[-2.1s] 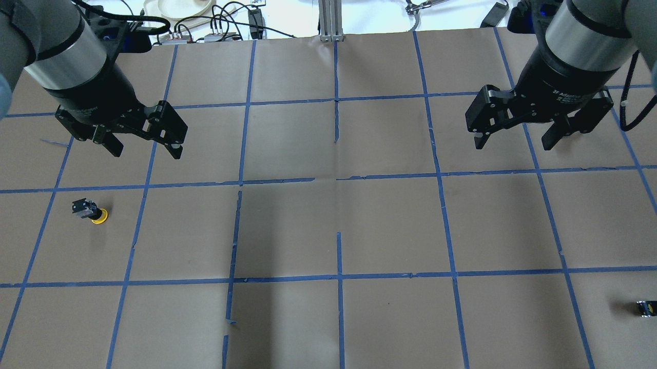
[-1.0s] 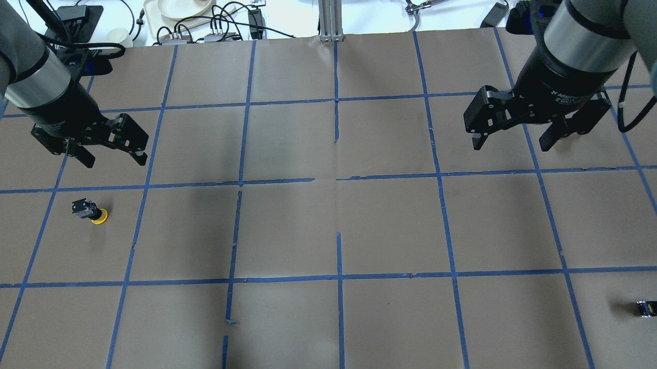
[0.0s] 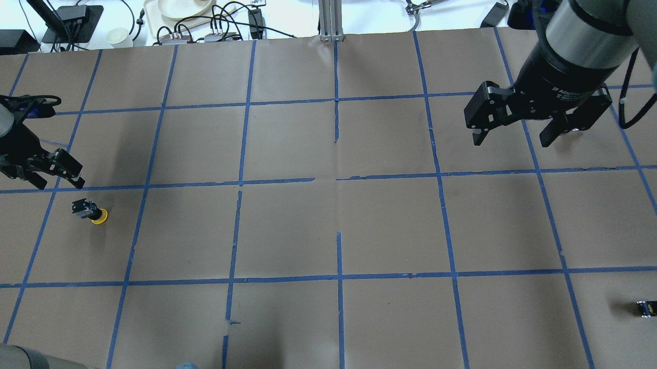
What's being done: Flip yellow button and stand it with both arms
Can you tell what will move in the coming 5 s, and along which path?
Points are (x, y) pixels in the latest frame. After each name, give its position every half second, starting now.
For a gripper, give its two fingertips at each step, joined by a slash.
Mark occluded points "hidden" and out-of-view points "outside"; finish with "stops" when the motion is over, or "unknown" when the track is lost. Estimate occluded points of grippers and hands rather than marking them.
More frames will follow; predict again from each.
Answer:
yellow push button: (90, 211) (90, 211) (90, 211) (90, 211) (90, 211) (90, 211) (89, 208) (87, 200) (88, 190) (142, 164) (235, 130)
robot's left gripper: (42, 185)/(80, 184) (59, 202)/(91, 200) (65, 211)/(98, 209) (65, 210)/(95, 208) (70, 208)/(97, 206) (69, 208)/(97, 206) (72, 212)/(100, 209) (76, 210)/(94, 209) (74, 192)/(90, 192) (125, 164)/(139, 162) (227, 137)/(237, 131)
robot's right gripper: (478, 140)/(539, 141) (475, 137)/(536, 141) (437, 114)/(491, 142) (407, 94)/(448, 138) (398, 90)/(436, 138) (400, 92)/(437, 140) (401, 94)/(439, 142) (401, 94)/(439, 142) (400, 93)/(438, 141) (400, 89)/(437, 138) (394, 64)/(423, 120)

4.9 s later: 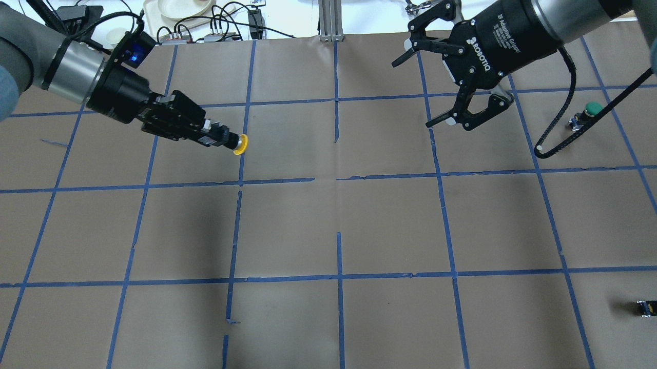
yellow push button: (224, 137) (300, 90) (341, 65) (342, 65) (342, 66) (343, 66) (344, 64) (348, 60) (387, 55) (449, 73) (487, 117)
robot's left gripper: (213, 142)/(223, 136) (291, 98)/(297, 84) (330, 78)/(333, 57) (335, 80)/(337, 59) (335, 80)/(337, 59) (335, 80)/(338, 59) (335, 80)/(338, 58) (325, 89)/(328, 36) (320, 98)/(327, 46) (275, 135)/(303, 107) (197, 134)/(240, 119)
robot's right gripper: (396, 67)/(426, 122) (379, 53)/(402, 113) (369, 45)/(387, 108) (363, 27)/(377, 95) (360, 32)/(372, 95) (356, 40)/(366, 93) (354, 54)/(360, 83) (356, 52)/(362, 82) (398, 44)/(404, 73) (455, 59)/(466, 83) (489, 96)/(504, 114)

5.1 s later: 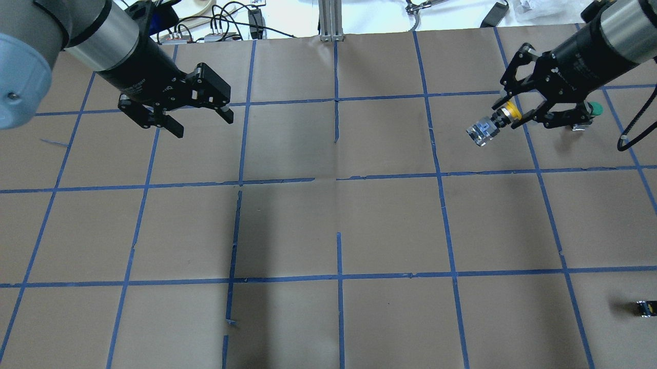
yellow push button: (493, 123) (554, 155) (600, 172) (615, 180) hidden hidden hidden hidden hidden hidden hidden
robot's left gripper: (187, 133)/(232, 120) (151, 123)/(202, 117) (163, 117)/(215, 111) (142, 112)/(194, 105) (136, 119)/(189, 111) stops
robot's right gripper: (495, 104)/(511, 121) (555, 139)/(573, 152) (605, 156)/(624, 167) (620, 166)/(638, 177) (628, 173)/(644, 185) (628, 175)/(643, 188) (625, 176)/(640, 189) (624, 176)/(639, 189) (621, 178)/(636, 190) (617, 174)/(641, 194) (616, 165)/(652, 192)

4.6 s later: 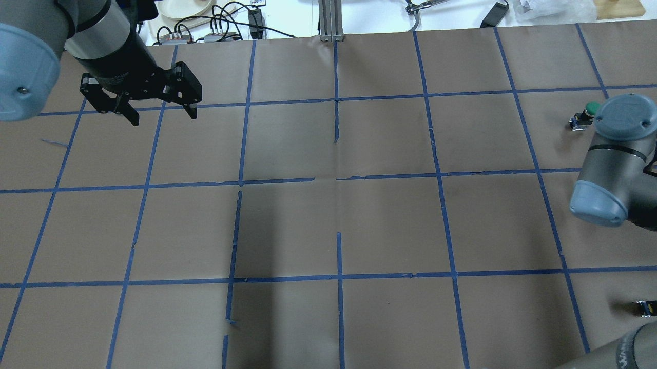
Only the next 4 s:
robot's right gripper: (614, 172)/(644, 197) (615, 158)/(653, 185) (588, 133)/(633, 155) (532, 128)/(584, 150) (480, 132)/(537, 144) (465, 140)/(522, 146) (464, 141)/(521, 144) (457, 139)/(514, 143) (459, 138)/(516, 142)

